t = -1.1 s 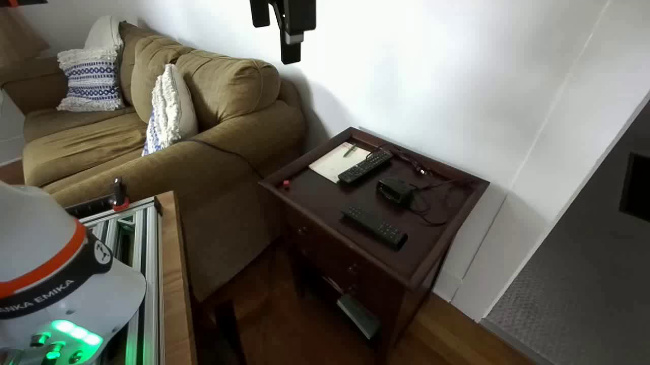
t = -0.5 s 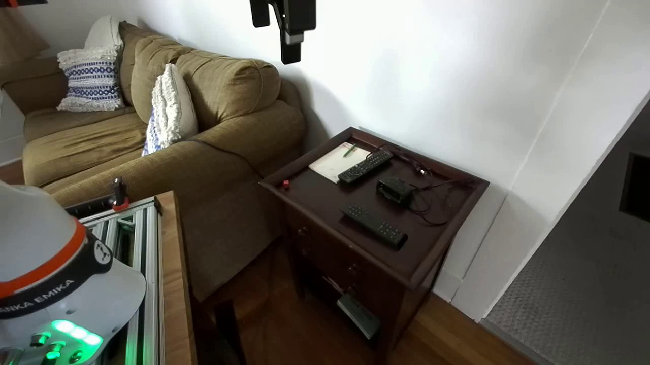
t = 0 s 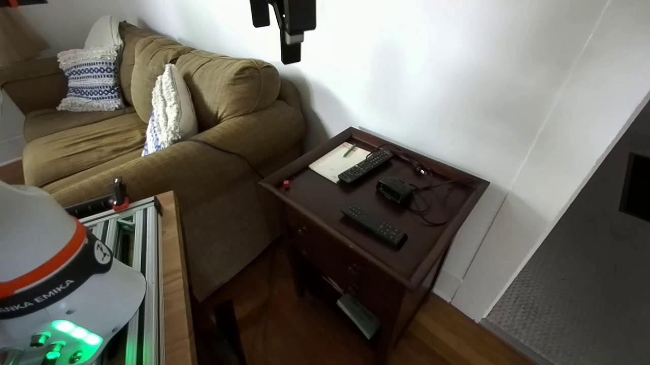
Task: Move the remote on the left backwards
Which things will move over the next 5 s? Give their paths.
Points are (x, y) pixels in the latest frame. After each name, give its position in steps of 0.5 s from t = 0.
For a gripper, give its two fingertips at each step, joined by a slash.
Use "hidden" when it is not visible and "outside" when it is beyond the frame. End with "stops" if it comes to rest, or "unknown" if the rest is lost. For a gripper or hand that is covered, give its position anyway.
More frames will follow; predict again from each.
gripper: (292, 63)/(264, 30) (309, 38)/(276, 16) (316, 51)/(288, 36) (329, 86)/(308, 73) (347, 123)/(327, 111) (350, 129)/(330, 116) (352, 130)/(332, 116) (365, 143)/(347, 129) (375, 158)/(366, 150) (374, 162)/(373, 162) (376, 161)/(376, 161)

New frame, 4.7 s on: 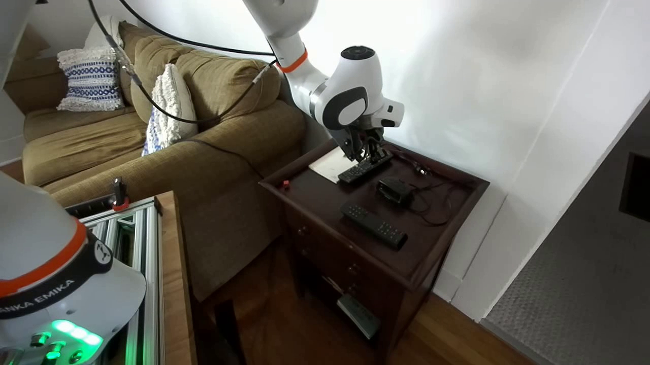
gripper: (375, 162)/(375, 162) (376, 161)/(376, 160) (375, 162)/(375, 162) (377, 162)/(377, 162) (376, 162)/(376, 162) (376, 162)/(376, 162) (375, 161)/(375, 161) (376, 161)/(376, 161) (384, 158)/(384, 157) (376, 151)/(375, 150) (359, 142)/(348, 130)

